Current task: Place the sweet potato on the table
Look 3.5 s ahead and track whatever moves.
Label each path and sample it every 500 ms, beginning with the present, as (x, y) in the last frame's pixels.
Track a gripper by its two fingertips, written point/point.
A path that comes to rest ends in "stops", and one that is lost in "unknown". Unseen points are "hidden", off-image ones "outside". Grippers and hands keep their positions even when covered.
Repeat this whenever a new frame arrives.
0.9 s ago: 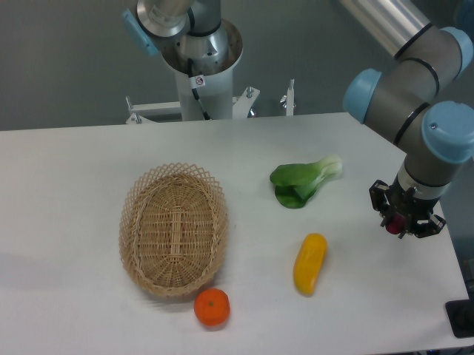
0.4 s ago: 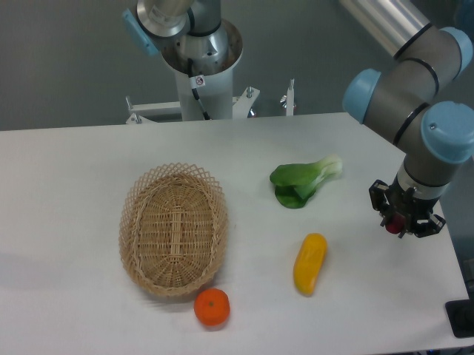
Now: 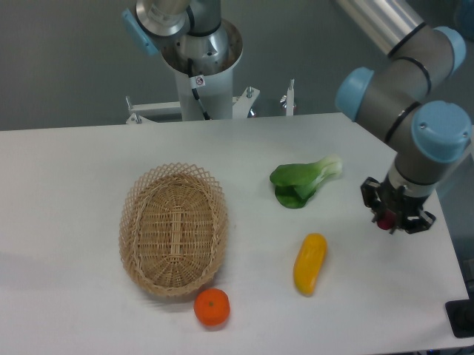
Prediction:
purple sweet potato: (390, 217) (337, 189) (294, 172) (263, 166) (242, 170) (238, 176) stops
gripper: (391, 228)/(384, 223) (334, 197)/(328, 192) (284, 184)/(279, 179) (245, 177)/(241, 171) (231, 180)/(223, 169) (240, 190)/(218, 162) (268, 205)/(242, 177) (329, 221)/(296, 195)

